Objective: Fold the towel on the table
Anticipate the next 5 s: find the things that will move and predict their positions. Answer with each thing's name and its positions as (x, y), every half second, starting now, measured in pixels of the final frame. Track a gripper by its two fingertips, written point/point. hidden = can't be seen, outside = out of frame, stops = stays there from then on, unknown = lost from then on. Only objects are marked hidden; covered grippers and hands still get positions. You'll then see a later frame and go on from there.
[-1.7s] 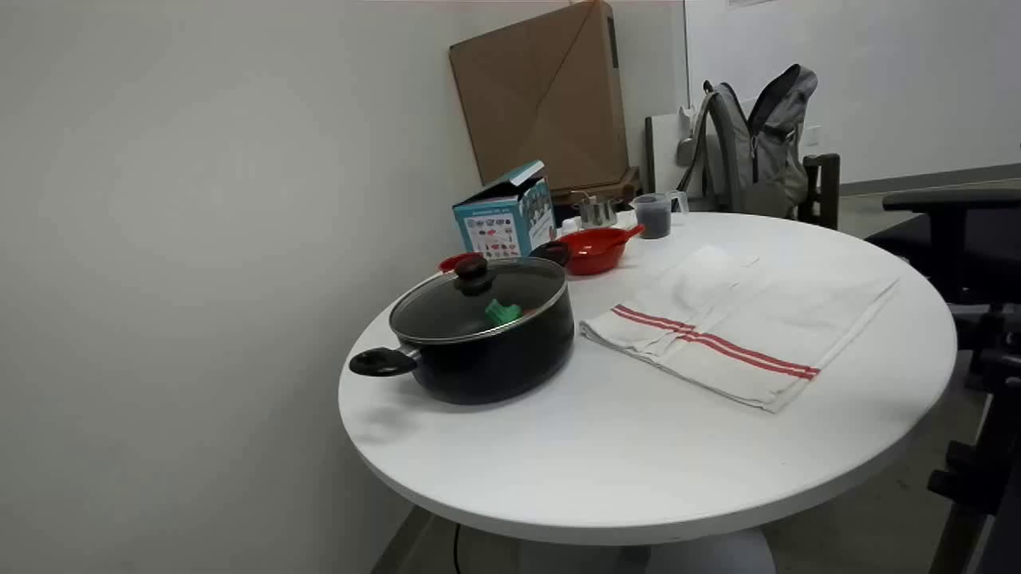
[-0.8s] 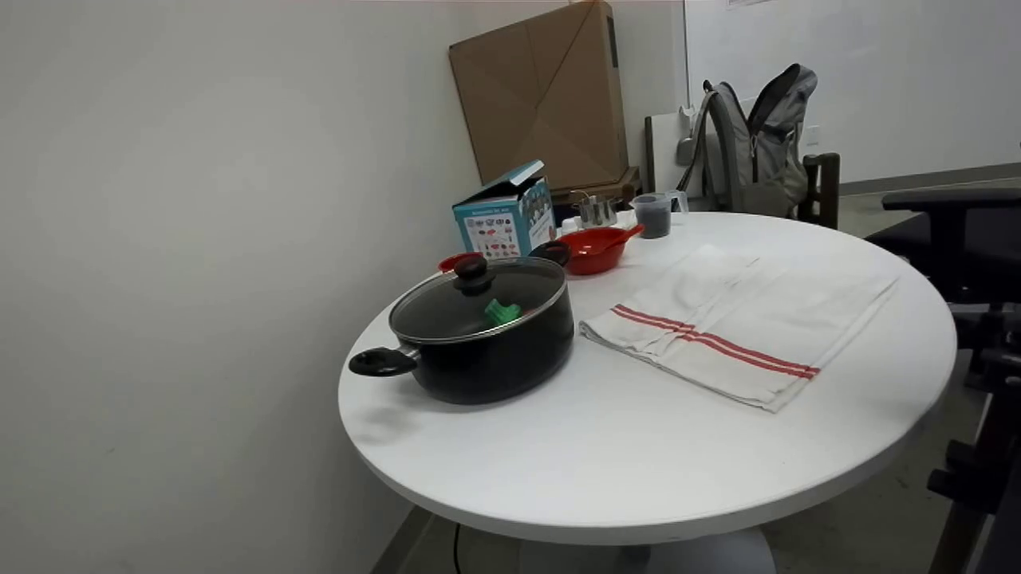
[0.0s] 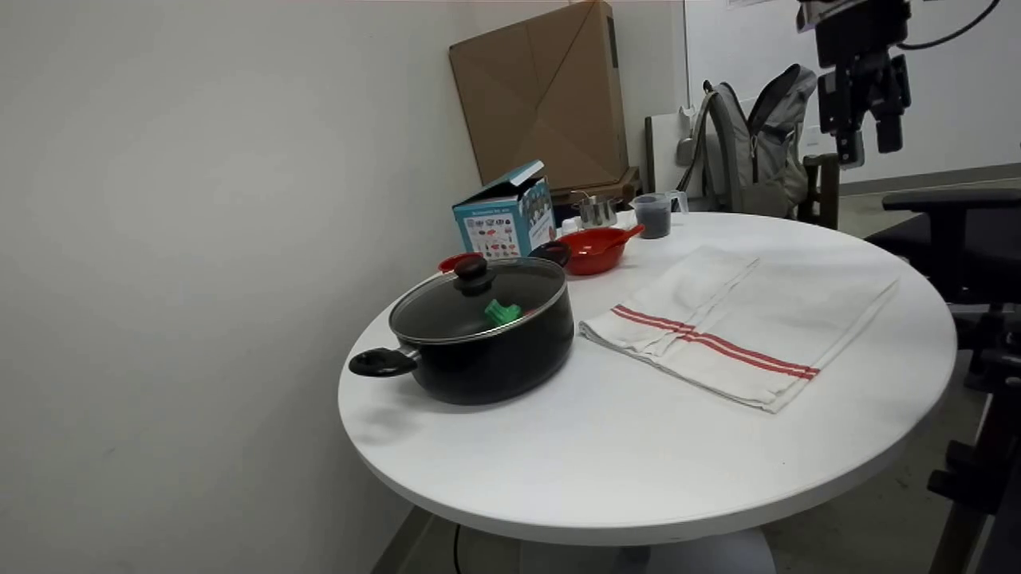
white towel with red stripes: (743, 320) (743, 320) (743, 320) (743, 320) (746, 321) (748, 322) (737, 326) (729, 321) (721, 310) (717, 304) (713, 297)
gripper: (888, 149)/(853, 166) (902, 214)/(864, 234) (913, 258)/(872, 278) (902, 272)/(861, 289) (887, 290)/(870, 296) (874, 304)/(871, 306) (861, 316)/(858, 318) (825, 264)/(823, 264) (794, 226)/(791, 225) (761, 209)/(759, 208) (753, 213)/(750, 211)

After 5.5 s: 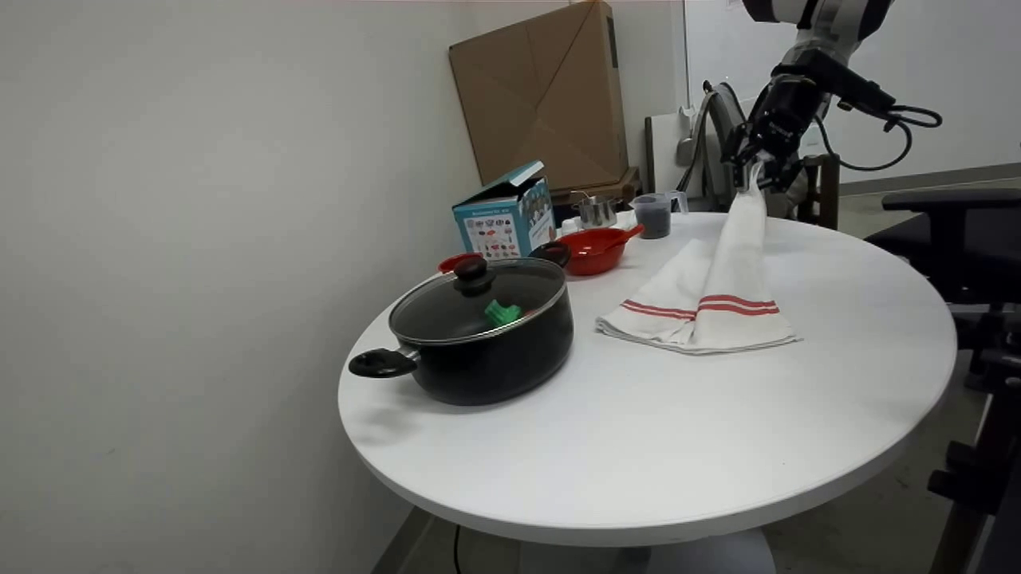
gripper: (745, 202)/(742, 200) (729, 211)/(726, 209) (707, 210)/(704, 209) (691, 223)/(688, 222) (703, 242)/(687, 236) (723, 238)/(682, 228) (729, 236)/(684, 235) (790, 279)/(754, 293) (821, 318)/(795, 349) (842, 296)/(812, 330) (826, 286)/(792, 312)

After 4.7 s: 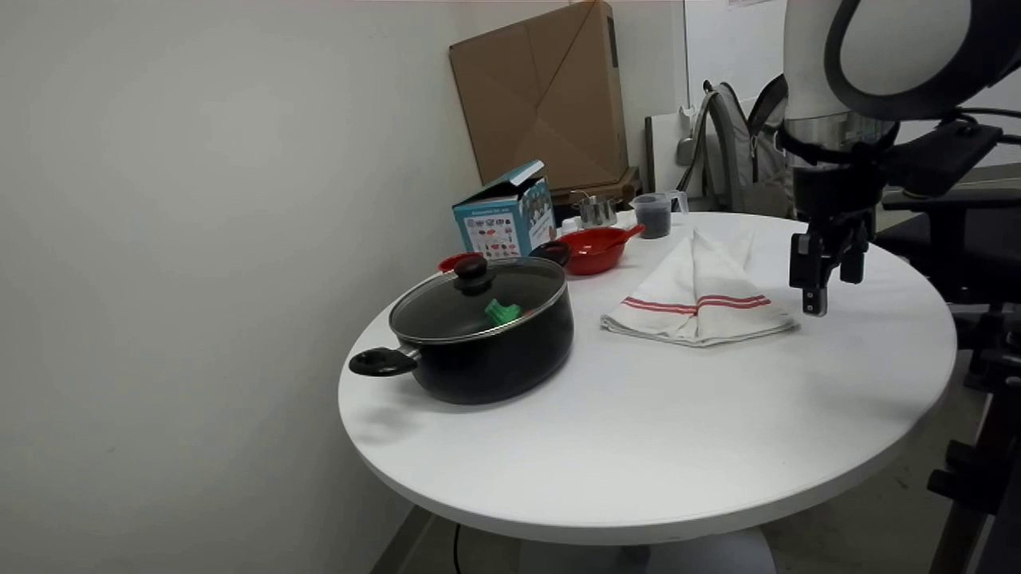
gripper: (845, 284)/(813, 316) (815, 287)/(780, 307) (815, 287)/(780, 302) (803, 294)/(769, 310) (799, 315)/(774, 327) (782, 320)/(777, 322) (782, 323)/(779, 325) (766, 301)/(763, 303) (730, 259)/(727, 260) (698, 245)/(695, 246) (683, 258)/(681, 261)

